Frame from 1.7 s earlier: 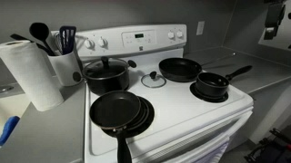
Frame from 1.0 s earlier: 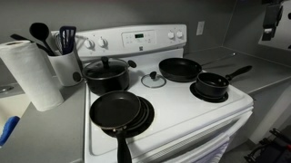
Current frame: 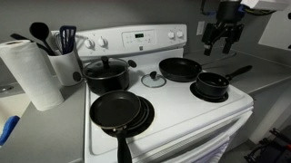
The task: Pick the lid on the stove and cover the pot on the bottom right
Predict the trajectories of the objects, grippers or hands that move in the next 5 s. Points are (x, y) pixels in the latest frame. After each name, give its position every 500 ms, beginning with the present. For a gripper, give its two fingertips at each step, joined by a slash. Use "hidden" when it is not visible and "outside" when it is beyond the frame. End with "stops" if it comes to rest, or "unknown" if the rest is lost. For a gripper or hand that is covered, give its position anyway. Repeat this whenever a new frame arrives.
gripper: (224, 53)/(207, 55) (222, 54)/(205, 56) (198, 63)/(178, 63) (192, 69)/(172, 67) (189, 72)/(170, 69) (171, 71)/(155, 69) (166, 65)/(152, 61) (164, 72)/(151, 67) (162, 73)/(150, 68) (162, 78)/(150, 73) (159, 79)/(148, 74)

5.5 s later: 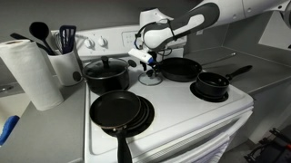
small glass lid with black knob: (151, 78) (151, 78) (151, 78) (150, 78) (149, 78) (148, 78) (148, 75) (148, 71) (148, 65) (152, 59) (157, 51)
gripper: (156, 76)/(146, 71) (155, 74)/(146, 69) (155, 76)/(146, 70) (155, 79)/(146, 74) (150, 76)/(146, 73) (149, 76)/(145, 74) (154, 75)/(150, 72) (151, 69)/(146, 67) (151, 63)/(146, 61) (155, 58)/(150, 56) (160, 49)/(155, 47)

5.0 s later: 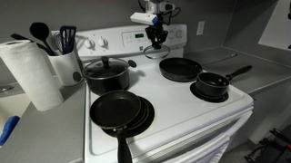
small glass lid with black knob: (157, 51) (166, 54) (175, 56) (183, 61) (194, 60) (206, 60) (216, 63) (219, 68) (218, 71) (213, 73) (210, 73)
gripper: (160, 49)/(155, 47) (171, 42)/(166, 41) (181, 48)/(175, 46) (184, 61)/(179, 59) (196, 59)/(191, 55) (209, 55)/(205, 51) (219, 62)/(215, 58) (221, 66)/(217, 62) (221, 68)/(217, 63) (215, 72)/(211, 67) (212, 72)/(209, 67)

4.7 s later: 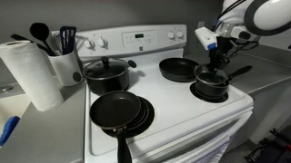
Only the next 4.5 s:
small glass lid with black knob: (211, 74) (210, 73) (211, 75) (212, 76) (213, 78) (214, 79) stops
gripper: (214, 72)/(211, 67) (213, 72)/(210, 67) (215, 73)/(212, 68) (215, 75)/(212, 71) (217, 77)/(214, 73) (217, 78)/(214, 74) (217, 78)/(214, 74) (221, 82)/(212, 72) (219, 76)/(208, 66) (217, 61)/(205, 50)

